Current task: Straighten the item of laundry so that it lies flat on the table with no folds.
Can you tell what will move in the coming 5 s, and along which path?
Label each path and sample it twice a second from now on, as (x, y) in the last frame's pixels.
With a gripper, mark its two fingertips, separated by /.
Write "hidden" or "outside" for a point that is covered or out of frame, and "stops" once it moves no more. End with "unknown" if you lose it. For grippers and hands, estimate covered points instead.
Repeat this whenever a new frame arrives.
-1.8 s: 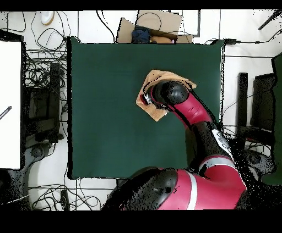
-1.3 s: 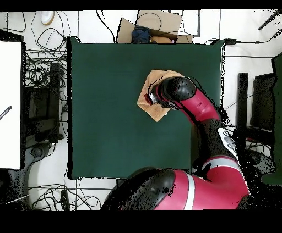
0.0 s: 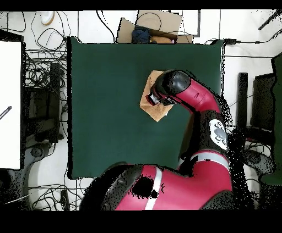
tan towel: (164, 93) (164, 93) (165, 92) (166, 92) (166, 92) (166, 92) (166, 93) (166, 95) (165, 96) (164, 97) (163, 99)
gripper: (152, 98)/(152, 98) (152, 99)/(152, 99) (155, 99)/(155, 99) (158, 96)/(158, 96) (158, 96)/(158, 96) (160, 96)/(160, 96) (163, 101)/(163, 101) (157, 106)/(157, 106) (147, 106)/(147, 106) (145, 108)/(145, 108) (144, 115)/(144, 115)

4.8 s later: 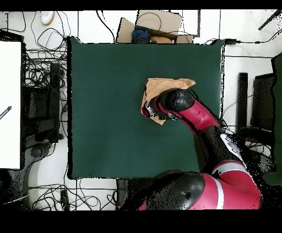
tan towel: (163, 98) (161, 102) (161, 104) (160, 104) (160, 104) (159, 106) (159, 107) (159, 108) stops
gripper: (145, 110)/(145, 110) (144, 120)/(144, 120) (145, 123)/(145, 123) (146, 125)/(146, 125) (151, 128)/(151, 128) (155, 131)/(155, 131) (155, 132)/(155, 132) (159, 135)/(159, 135) (165, 136)/(165, 136) (167, 126)/(167, 126) (161, 116)/(161, 116)

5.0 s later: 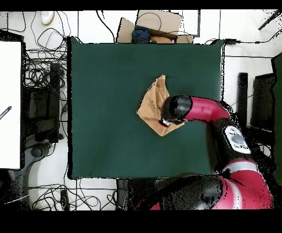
tan towel: (159, 110) (154, 106) (151, 104) (153, 105) (155, 106) (155, 107) (154, 107) (153, 106) (151, 105) (153, 106) (154, 107)
gripper: (164, 118)/(164, 118) (144, 110)/(144, 110) (137, 104)/(137, 104) (147, 105)/(147, 105) (150, 106)/(150, 106) (150, 111)/(150, 111) (140, 116)/(140, 116) (133, 115)/(133, 115) (134, 112)/(134, 112) (136, 116)/(136, 116) (138, 119)/(138, 119)

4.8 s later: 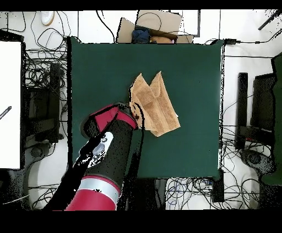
tan towel: (154, 106) (154, 107) (152, 107) (147, 106) (144, 104) stops
gripper: (137, 118)/(137, 118) (137, 120)/(137, 120) (133, 121)/(133, 121) (131, 119)/(131, 119) (128, 120)/(128, 120) (126, 123)/(131, 117) (126, 124)/(130, 118) (127, 125)/(132, 119) (145, 118)/(153, 113) (163, 110)/(172, 107) (159, 109)/(167, 105)

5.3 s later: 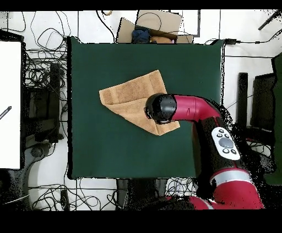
gripper: (153, 110)/(161, 106) (144, 113)/(151, 109) (141, 112)/(148, 108) (144, 113)/(151, 109) (147, 111)/(154, 106) (148, 109)/(154, 104) (146, 112)/(152, 107) (144, 114)/(150, 109) stops

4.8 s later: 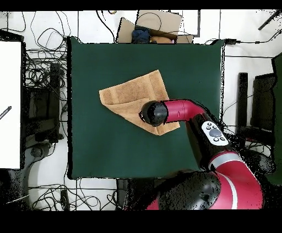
gripper: (144, 114)/(151, 109) (144, 113)/(150, 109) (147, 111)/(149, 110) (148, 111)/(148, 111) (148, 110)/(148, 110) (143, 109)/(143, 109) (130, 111)/(130, 111) (130, 113)/(130, 113) (135, 116)/(135, 116) stops

